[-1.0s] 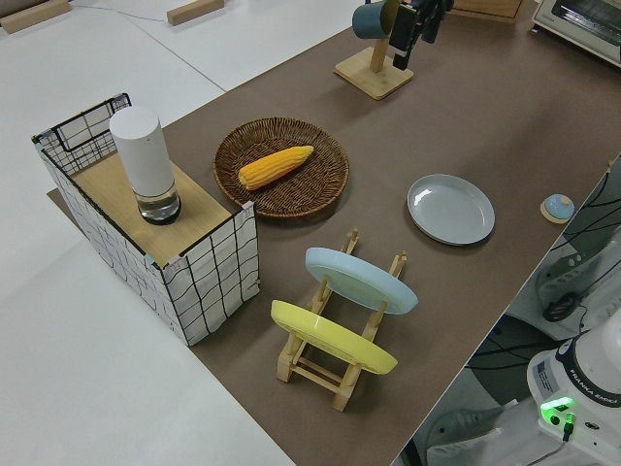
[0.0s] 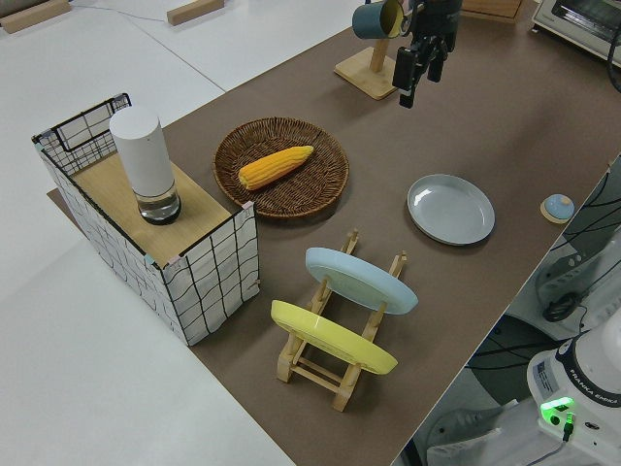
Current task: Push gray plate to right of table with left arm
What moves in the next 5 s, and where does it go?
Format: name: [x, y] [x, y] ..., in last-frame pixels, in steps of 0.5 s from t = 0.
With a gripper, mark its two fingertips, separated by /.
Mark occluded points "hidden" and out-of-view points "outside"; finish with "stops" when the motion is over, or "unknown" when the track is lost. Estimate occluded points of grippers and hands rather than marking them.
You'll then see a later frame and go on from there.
gray plate: [451, 209] [451, 209] [451, 209] [451, 209] [451, 209] [451, 209] [451, 209] [452, 207] [452, 203] [468, 183] [490, 162]
robot's left gripper: [432, 83]/[407, 106] [445, 118]/[421, 142] [455, 160]/[433, 185] [442, 198]/[423, 224] [443, 214]/[426, 239] [443, 221]/[427, 244] [437, 232]/[425, 249] [432, 238]/[431, 239] [436, 233]/[435, 234] [457, 209]/[457, 210] [481, 187]/[481, 188]

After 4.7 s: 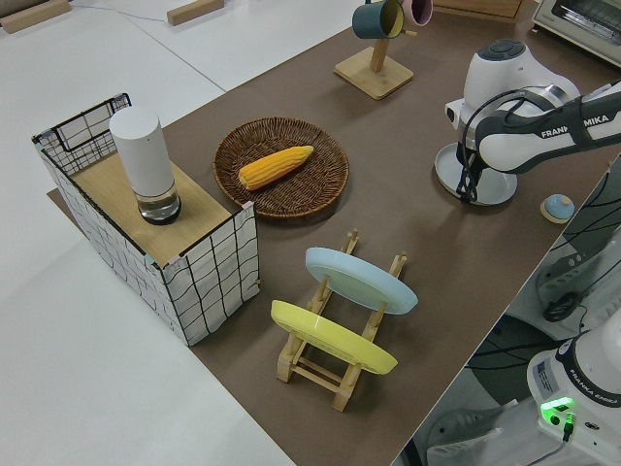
gray plate: [475, 174] [497, 156] [510, 142] [521, 130] [531, 117] [531, 116] stops
robot's left gripper: [465, 201]/[464, 202] [487, 181]/[486, 182] [499, 165]/[499, 166] [514, 151]/[514, 152] [522, 141]/[521, 142] [526, 136]/[526, 137] [527, 130]/[524, 141] [527, 116]/[521, 143] [504, 92]/[493, 120] [468, 80]/[447, 105] [459, 54]/[434, 75]

